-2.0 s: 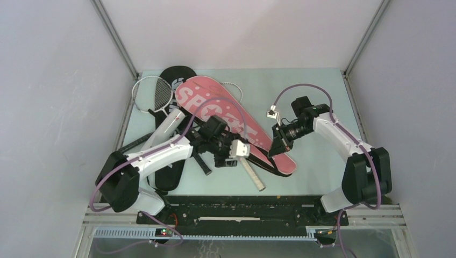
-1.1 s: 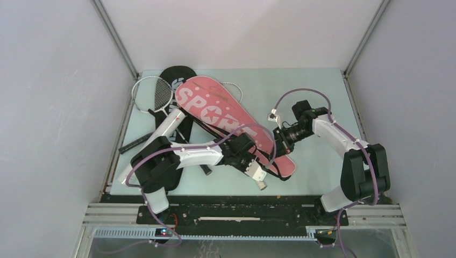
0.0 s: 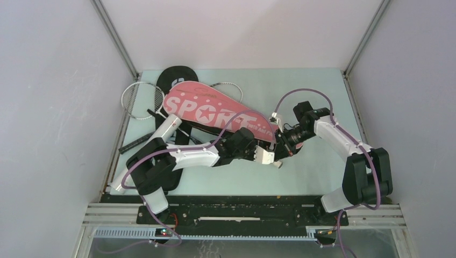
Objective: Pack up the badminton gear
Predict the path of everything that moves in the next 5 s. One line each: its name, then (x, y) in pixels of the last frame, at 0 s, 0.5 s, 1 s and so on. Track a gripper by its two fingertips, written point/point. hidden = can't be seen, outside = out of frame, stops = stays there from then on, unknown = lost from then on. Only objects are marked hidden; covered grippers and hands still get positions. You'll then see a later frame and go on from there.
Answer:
pink SPORT racket bag: (222, 115) (224, 114) (225, 113) (229, 115) (233, 117) stops
racket with white grip: (219, 120) (221, 119) (224, 118) (227, 120) (229, 122) (229, 123) (229, 123) (229, 122) (230, 121) stops
robot's left gripper: (252, 143)/(252, 149) (254, 133)/(255, 139) (248, 122)/(250, 135) (240, 140)/(239, 158) (232, 160)/(226, 178) (223, 152)/(220, 172) (220, 142)/(220, 162) (218, 137)/(220, 157) (208, 118)/(215, 136) (220, 119)/(220, 138) (228, 118)/(223, 135)
robot's right gripper: (272, 161)/(272, 161) (274, 155)/(274, 155) (278, 156)/(278, 156) (278, 160)/(278, 160) (276, 175)/(276, 175) (278, 176)/(283, 168) (278, 171)/(287, 157) (283, 165)/(288, 154) (287, 154)/(287, 154) (286, 157)/(289, 151) (283, 153)/(288, 147)

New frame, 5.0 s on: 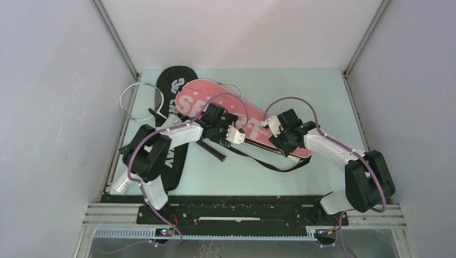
pink SPORT racket bag: (233, 116) (235, 115) (238, 115) (243, 120) (247, 126) (249, 130) (251, 134) (257, 141) (262, 144) (256, 140) (246, 134)
racket with white grip: (231, 119) (232, 118) (235, 118) (240, 121) (244, 125) (247, 129) (250, 132) (255, 137) (259, 140) (253, 137) (243, 132)
robot's left gripper: (228, 118)/(223, 135) (228, 120)/(222, 132) (226, 127)/(226, 127) (236, 119)/(236, 119) (241, 119)/(241, 119) (243, 118)/(243, 118) (240, 114)/(242, 123) (216, 107)/(216, 130) (202, 100)/(199, 121) (199, 110)/(199, 110) (191, 125)/(191, 125)
robot's right gripper: (282, 153)/(288, 147) (283, 155)/(289, 150) (287, 153)/(293, 149) (277, 146)/(286, 137) (268, 153)/(276, 139) (265, 150)/(273, 137) (274, 140)/(274, 140) (281, 145)/(281, 145) (283, 150)/(283, 150) (287, 142)/(287, 142) (282, 137)/(287, 129)

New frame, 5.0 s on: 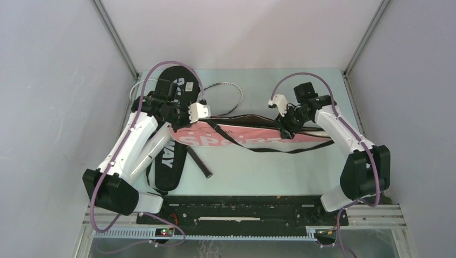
pink SPORT racket bag: (245, 133) (251, 131) (258, 131) (264, 131) (265, 132) stops
racket with white grip: (242, 131) hidden hidden hidden (261, 131) (261, 131) (261, 131) hidden hidden hidden hidden
robot's left gripper: (191, 125)/(191, 125) (196, 127)/(196, 127) (205, 127)/(205, 127) (212, 121)/(212, 121) (214, 118)/(214, 118) (212, 117)/(212, 117) (210, 117)/(210, 117) (210, 117)/(210, 117) (210, 116)/(210, 116) (211, 116)/(211, 117) (212, 121)/(212, 121)
robot's right gripper: (282, 137)/(287, 128) (292, 126)/(302, 116) (305, 123)/(319, 115) (294, 140)/(304, 127) (299, 140)/(308, 122) (329, 130)/(347, 121) (349, 135)/(367, 134) (349, 137)/(365, 137) (347, 141)/(362, 142) (343, 138)/(359, 137) (280, 118)/(289, 109)

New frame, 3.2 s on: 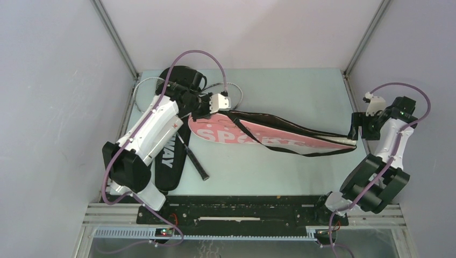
robot's left gripper: (210, 117)/(210, 117) (210, 117)/(210, 117) (211, 116)/(211, 116) (213, 117)/(213, 118) (212, 123)/(212, 124) (215, 124)/(215, 125) (217, 124)/(217, 125) (218, 125)/(218, 126) stops
robot's right gripper: (349, 137)/(366, 137) (349, 138)/(363, 139) (345, 144)/(360, 145) (323, 118)/(338, 112) (256, 124)/(262, 116) (244, 129)/(247, 125) (244, 130)/(246, 125) (236, 133)/(238, 128) (232, 139)/(234, 134) (238, 141)/(240, 129) (237, 131)/(243, 120)

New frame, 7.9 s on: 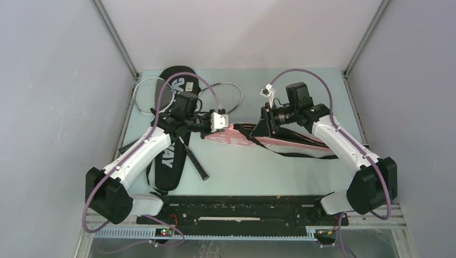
pink SPORT racket bag: (275, 140) (276, 140) (278, 141) (279, 141) (280, 141) (282, 141) (283, 141) (284, 141) (286, 141) stops
robot's right gripper: (250, 135)/(252, 132) (245, 131)/(247, 129) (246, 125)/(248, 125) (245, 124)/(246, 125) (243, 122)/(244, 124) (241, 122)/(244, 124) (242, 119)/(244, 123) (241, 118)/(244, 122) (241, 120)/(243, 123) (242, 128)/(244, 129) (241, 136)/(241, 136)

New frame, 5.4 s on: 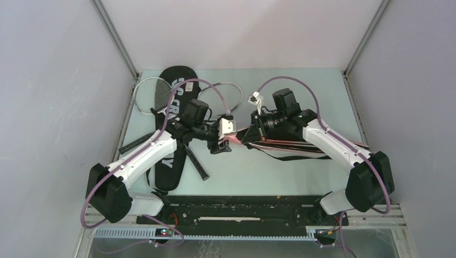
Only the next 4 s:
robot's left gripper: (231, 135)/(232, 150) (233, 137)/(233, 142) (233, 142)/(233, 142) (233, 142)/(233, 142) (235, 143)/(235, 143) (235, 144)/(235, 144) (235, 143)/(235, 143) (236, 143)/(236, 143) (238, 145)/(238, 145)
robot's right gripper: (242, 140)/(242, 140) (243, 142)/(243, 142) (246, 141)/(247, 139) (251, 142)/(253, 140) (247, 139)/(249, 138) (245, 140)/(246, 140) stops

